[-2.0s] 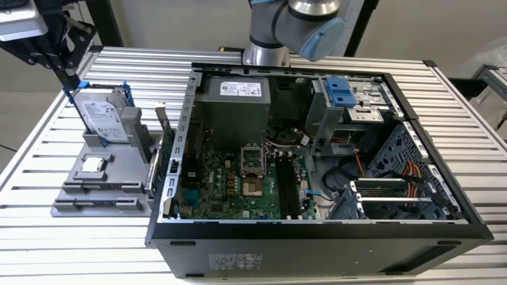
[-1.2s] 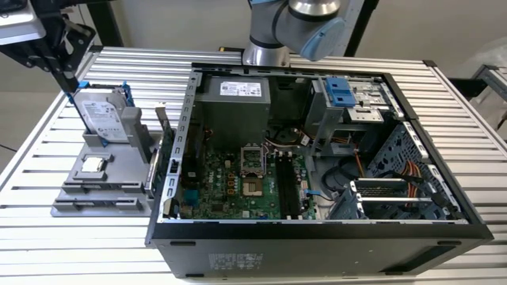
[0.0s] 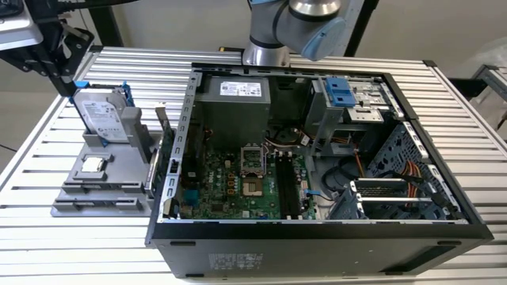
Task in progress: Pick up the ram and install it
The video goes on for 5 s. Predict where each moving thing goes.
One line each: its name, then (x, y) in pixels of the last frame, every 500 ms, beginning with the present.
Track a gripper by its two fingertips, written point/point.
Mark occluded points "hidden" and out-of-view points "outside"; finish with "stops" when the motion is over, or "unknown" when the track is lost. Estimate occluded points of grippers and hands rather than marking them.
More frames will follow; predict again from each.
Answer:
gripper: (70, 92)/(70, 92) (69, 94)/(69, 94) (67, 96)/(67, 96) (66, 98)/(66, 98) (65, 99)/(65, 99) (65, 100)/(65, 100) (62, 103)/(62, 103) stops

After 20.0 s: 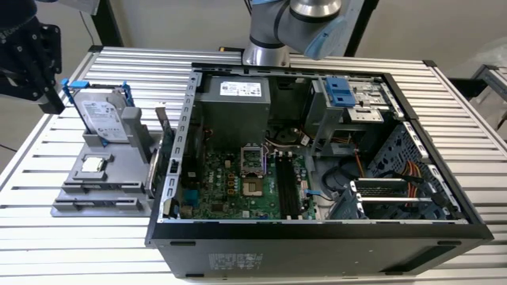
gripper: (55, 109)/(55, 109) (55, 109)/(55, 109) (55, 110)/(55, 110) (55, 110)/(55, 110) (55, 110)/(55, 110) (61, 82)/(38, 126) (61, 82)/(38, 126) (61, 82)/(38, 126) (61, 82)/(38, 126) stops

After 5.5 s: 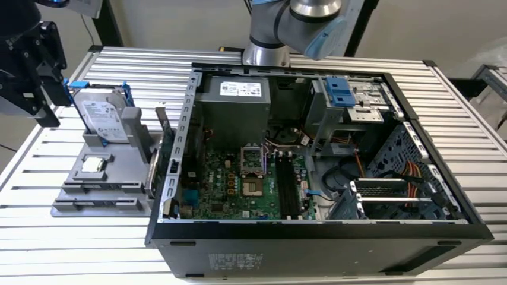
gripper: (65, 86)/(40, 130) (67, 88)/(42, 132) (69, 89)/(44, 133) (69, 90)/(44, 134) (70, 91)/(45, 135) (70, 92)/(45, 136) (71, 93)/(46, 137) (72, 95)/(47, 139) (73, 97)/(49, 141) stops

